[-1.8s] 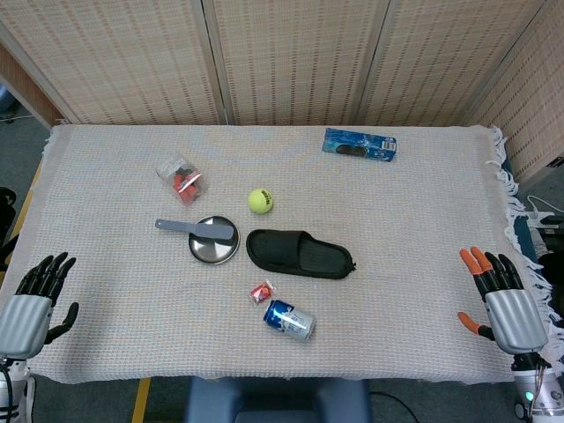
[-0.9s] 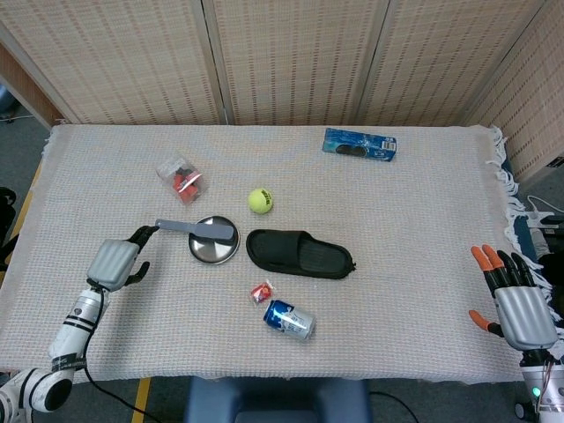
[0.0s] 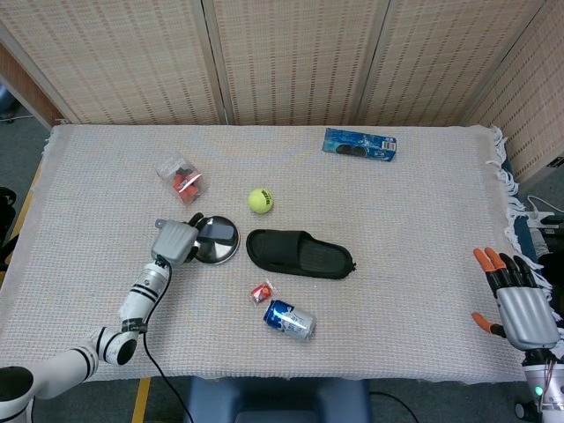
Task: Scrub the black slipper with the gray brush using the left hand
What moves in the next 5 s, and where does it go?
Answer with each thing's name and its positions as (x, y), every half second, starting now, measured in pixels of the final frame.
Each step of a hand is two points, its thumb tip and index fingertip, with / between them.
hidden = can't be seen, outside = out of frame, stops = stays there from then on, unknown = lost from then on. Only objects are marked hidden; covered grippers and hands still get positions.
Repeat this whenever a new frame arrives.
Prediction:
gray brush: (196, 229) (196, 228) (196, 230) (193, 231) (191, 232) (191, 231) (193, 227) (216, 230) (236, 234) (227, 234) (241, 241)
left robot hand: (196, 249)/(203, 216) (202, 247)/(212, 220) (202, 245)/(213, 222) (199, 244)/(210, 221) (199, 248)/(209, 222) (200, 249)/(210, 221) (203, 246)/(212, 218) (224, 249)/(236, 221) (242, 253)/(253, 226) (234, 251)/(243, 224) (245, 257)/(254, 231)
right robot hand: (473, 314)/(475, 249) (475, 315)/(476, 250) (474, 316)/(476, 251) (471, 317)/(471, 253) (434, 303)/(421, 256) (391, 288)/(369, 255) (355, 280)/(330, 253) (349, 285)/(323, 257) (349, 284)/(323, 257) (352, 282)/(326, 256) (361, 278)/(334, 252)

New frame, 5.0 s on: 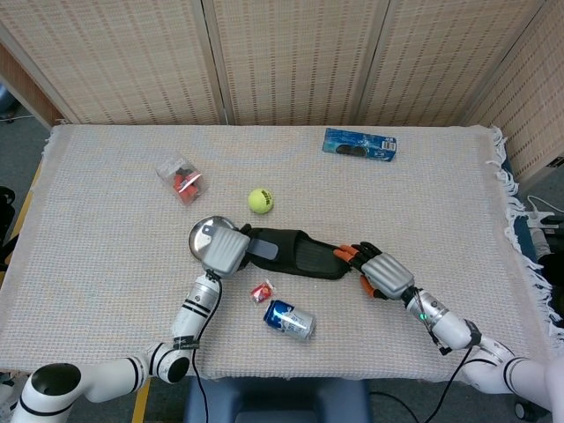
gray brush: (241, 241) (248, 244) (252, 245) (244, 239) (245, 240) (251, 245) (244, 237) (262, 251) (252, 245) (244, 241) (207, 231)
left robot hand: (246, 257)/(255, 232) (252, 260)/(260, 232) (255, 262)/(265, 233) (249, 256)/(258, 228) (250, 256)/(259, 230) (256, 261)/(266, 234) (249, 255)/(258, 227) (266, 267)/(274, 240) (256, 263)/(266, 233) (250, 260)/(263, 231) (212, 248)/(222, 222)
right robot hand: (361, 278)/(334, 252) (361, 277)/(334, 253) (358, 277)/(331, 253) (357, 278)/(331, 255) (357, 279)/(331, 257) (357, 279)/(330, 257) (359, 279)/(332, 256) (357, 280)/(330, 257) (358, 280)/(331, 257) (360, 278)/(333, 254) (379, 264)/(352, 237)

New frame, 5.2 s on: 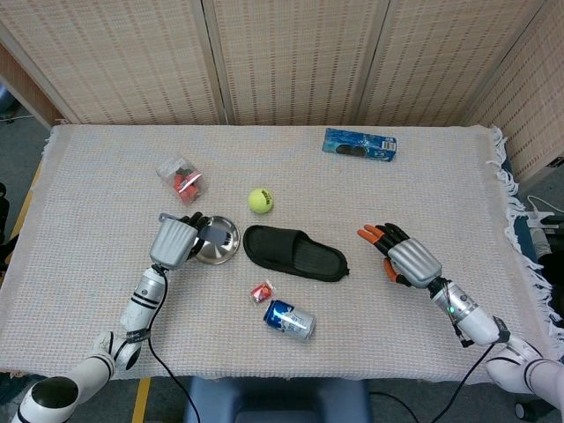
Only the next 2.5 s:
gray brush: (194, 228) (176, 238) stops
left robot hand: (200, 244)/(209, 219) (189, 252)/(197, 226) (202, 254)/(212, 222) (203, 257)/(213, 223) (141, 286)/(141, 242) (61, 319)/(46, 269)
right robot hand: (385, 260)/(358, 232) (392, 259)/(363, 225) (393, 261)/(365, 226) (403, 267)/(381, 226) (437, 293)/(429, 238) (475, 311)/(473, 254)

